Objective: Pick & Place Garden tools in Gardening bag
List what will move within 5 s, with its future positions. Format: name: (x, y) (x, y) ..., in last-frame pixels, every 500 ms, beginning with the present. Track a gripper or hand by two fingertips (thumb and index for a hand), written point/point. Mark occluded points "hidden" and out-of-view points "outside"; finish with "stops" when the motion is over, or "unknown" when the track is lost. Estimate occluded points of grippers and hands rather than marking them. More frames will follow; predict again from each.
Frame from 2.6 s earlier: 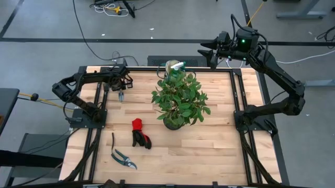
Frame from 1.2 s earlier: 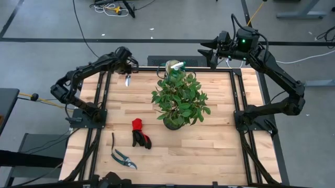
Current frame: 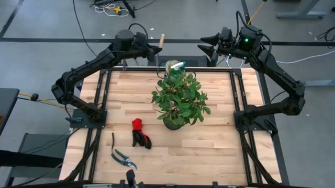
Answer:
small trowel with wooden handle: (160, 50) (164, 51) (167, 52) (168, 54) (169, 56) stops
robot's left gripper: (160, 48)/(161, 49) (167, 49)/(168, 51) (169, 51)/(170, 53) (170, 52)/(170, 55) (170, 53)/(170, 56) (172, 57)/(172, 59) (172, 57)/(172, 59) (172, 55)/(172, 57) stops
robot's right gripper: (198, 46)/(201, 39) (196, 44)/(199, 38) (184, 47)/(185, 41) (175, 47)/(175, 40) (170, 51)/(170, 43) (168, 53)/(168, 47) (168, 53)/(167, 49) (167, 51)/(168, 47) stops

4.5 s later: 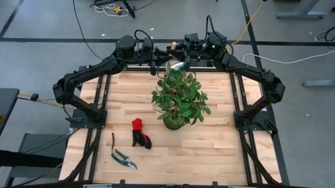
small trowel with wooden handle: (170, 57) (170, 57) (171, 56) (175, 56) (179, 58) (183, 61) (184, 64) (183, 69) (181, 74) (180, 77) (179, 79)
robot's left gripper: (172, 54)/(172, 57) (171, 53)/(172, 57) (163, 46)/(165, 52) (155, 41)/(156, 45) (154, 41)/(154, 42) stops
robot's right gripper: (167, 50)/(167, 48) (167, 50)/(167, 48) (168, 49)/(168, 48) (174, 46)/(174, 45) (181, 46)/(182, 44) (181, 50)/(182, 48) (185, 56)/(186, 54) (186, 59)/(187, 57) (177, 65)/(178, 63) (172, 71)/(173, 69) (172, 71)/(174, 67)

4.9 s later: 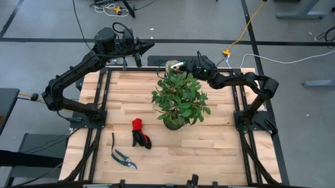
robot's left gripper: (154, 44)/(154, 44) (154, 44)/(154, 44) (154, 44)/(154, 44) (150, 46)/(150, 46) (145, 53)/(145, 53) (144, 57)/(144, 57) (150, 73)/(150, 73) (147, 78)/(147, 78) (146, 86)/(146, 86) (144, 90)/(144, 90) (147, 97)/(147, 97)
robot's right gripper: (173, 71)/(174, 67) (172, 73)/(174, 66) (172, 73)/(174, 66) (180, 72)/(182, 65) (195, 68)/(197, 64) (202, 65)/(202, 65) (202, 68)/(202, 67) stops

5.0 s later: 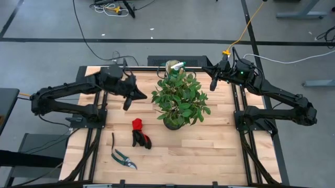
robot's left gripper: (147, 97)/(147, 97) (143, 110)/(143, 110) (142, 119)/(142, 119) (140, 124)/(140, 124) (134, 140)/(134, 140) (128, 154)/(128, 154) (124, 160)/(124, 160) (119, 164)/(118, 164) (116, 161)/(116, 162) (114, 162)/(114, 163) (114, 157)/(111, 161)
robot's right gripper: (202, 68)/(202, 68) (202, 68)/(202, 68) (202, 68)/(202, 68) (200, 71)/(200, 71) (198, 77)/(198, 77) stops

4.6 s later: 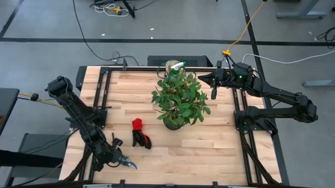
green-handled pruning shears: (124, 159) (124, 159) (124, 159) (124, 159) (125, 157) (126, 158) (128, 159) (132, 136) (135, 113) (140, 92) (146, 74)
robot's left gripper: (115, 162)/(114, 163) (114, 156)/(111, 161) (115, 155)/(111, 160) (115, 155)/(112, 160) (115, 156)/(114, 159) (115, 159)/(115, 160) (116, 164)/(115, 166) (121, 143)/(120, 145) (125, 118)/(124, 120) (135, 95)/(136, 97) (145, 73)/(145, 75)
robot's right gripper: (198, 78)/(198, 78) (198, 78)/(198, 78) (198, 78)/(198, 78) (198, 78)/(198, 78) (198, 78)/(198, 78) (198, 78)/(198, 78) (198, 78)/(198, 78) (198, 78)/(198, 78) (198, 78)/(198, 78) (198, 77)/(198, 77) (200, 71)/(201, 68)

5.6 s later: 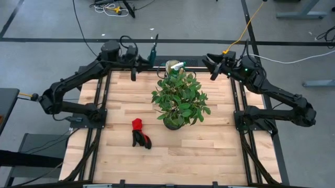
green-handled pruning shears: (153, 53) (156, 48) (156, 36) (162, 33) (168, 35) (172, 40) (174, 44) (177, 48) (180, 51) stops
human hand: outside outside outside outside outside (232, 183)/(238, 173) (226, 183)/(233, 173) (220, 185)/(223, 176) (213, 186)/(216, 179) (211, 187)/(214, 181) (211, 187)/(212, 183)
robot's left gripper: (153, 64)/(153, 66) (157, 60)/(157, 61) (157, 50)/(157, 51) (164, 44)/(163, 45) (169, 44)/(169, 44) (173, 51)/(172, 51) (173, 52)/(173, 52) (176, 58)/(176, 57) (179, 58)/(179, 58) (180, 62)/(180, 61) (181, 62)/(181, 61)
robot's right gripper: (203, 60)/(207, 55) (201, 53)/(205, 48) (195, 45)/(199, 40) (194, 41)/(198, 35) (193, 46)/(199, 35) (194, 51)/(196, 41) (190, 54)/(191, 48) (185, 57)/(185, 51) (180, 61)/(180, 56) stops

